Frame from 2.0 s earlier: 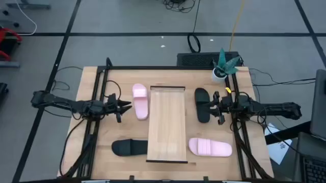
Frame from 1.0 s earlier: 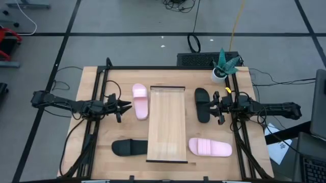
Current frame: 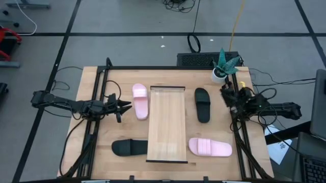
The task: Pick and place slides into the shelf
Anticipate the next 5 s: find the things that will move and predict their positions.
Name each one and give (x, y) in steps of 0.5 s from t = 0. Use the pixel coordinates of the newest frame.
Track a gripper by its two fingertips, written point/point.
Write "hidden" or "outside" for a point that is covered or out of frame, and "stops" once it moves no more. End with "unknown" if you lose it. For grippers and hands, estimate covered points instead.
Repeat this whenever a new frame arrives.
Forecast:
robot's left gripper: (131, 104)/(132, 107) (129, 98)/(129, 100) (118, 105)/(118, 108) (114, 130)/(116, 131) (113, 144)/(115, 144) (116, 148)/(118, 149) (118, 147)/(120, 147) (119, 147)/(121, 147) (122, 147)/(124, 147) (123, 147)/(125, 147) (125, 146)/(127, 146)
robot's right gripper: (222, 93)/(221, 89) (233, 87)/(231, 84) (237, 86)/(234, 83) (237, 86)/(234, 83) (238, 86)/(235, 83) stops

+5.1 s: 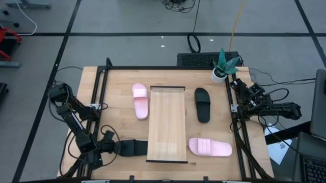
black slide sandal: (135, 148) (137, 148) (136, 148) (132, 146) (125, 140) (119, 131) (116, 117) (122, 110) (136, 119) (151, 131) (159, 140)
robot's left gripper: (125, 146)/(127, 146) (127, 146)/(127, 146) (127, 146)/(127, 146) (122, 145)/(122, 145) (116, 139)/(116, 139) (112, 129)/(112, 129) (106, 114)/(106, 114) (109, 107)/(109, 107) (123, 119)/(123, 119) (142, 133)/(142, 133) (150, 142)/(150, 142)

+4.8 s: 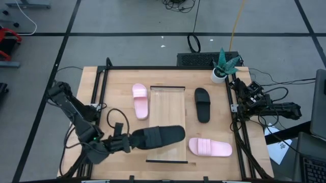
black slide sandal: (158, 137) (161, 144) (163, 147) (167, 148) stops
robot's left gripper: (148, 138)/(148, 138) (153, 146)/(153, 146) (154, 148)/(154, 148) (158, 148)/(158, 148) (158, 149)/(158, 149) (158, 150)/(158, 150) (157, 149)/(157, 149) stops

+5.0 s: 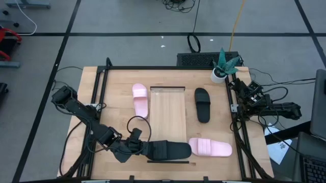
robot's left gripper: (155, 148)/(155, 149) (155, 148)/(156, 149) (154, 148)/(157, 149) (150, 143)/(152, 144) (144, 134)/(146, 135) (140, 129)/(142, 130) stops
robot's right gripper: (239, 82)/(235, 80) (239, 82)/(236, 80) (239, 82)/(236, 80) (238, 82)/(235, 80) (217, 90)/(216, 87) (207, 90)/(207, 87) (200, 98)/(201, 95) (204, 91)/(206, 89) (200, 94)/(201, 91) stops

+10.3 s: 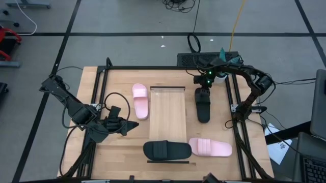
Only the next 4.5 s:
black slide sandal: (203, 105) (204, 107) (204, 109) (204, 110) (204, 110) (204, 111) (204, 108) (203, 103) (204, 97) (206, 90)
robot's left gripper: (137, 123)/(139, 124) (137, 123)/(139, 124) (137, 123)/(139, 124) (137, 124)/(139, 125) (137, 124)/(139, 125) (137, 123)/(139, 125) (137, 123)/(139, 124) (138, 122)/(140, 123) (137, 116)/(139, 117) (138, 112)/(140, 113)
robot's right gripper: (201, 97)/(201, 93) (202, 100)/(202, 97) (203, 102)/(203, 98) (205, 106)/(206, 103) (205, 105)/(205, 104) (205, 104)/(205, 104) (203, 97)/(203, 96) (203, 93)/(203, 93) (205, 89)/(205, 89) (208, 88)/(208, 88)

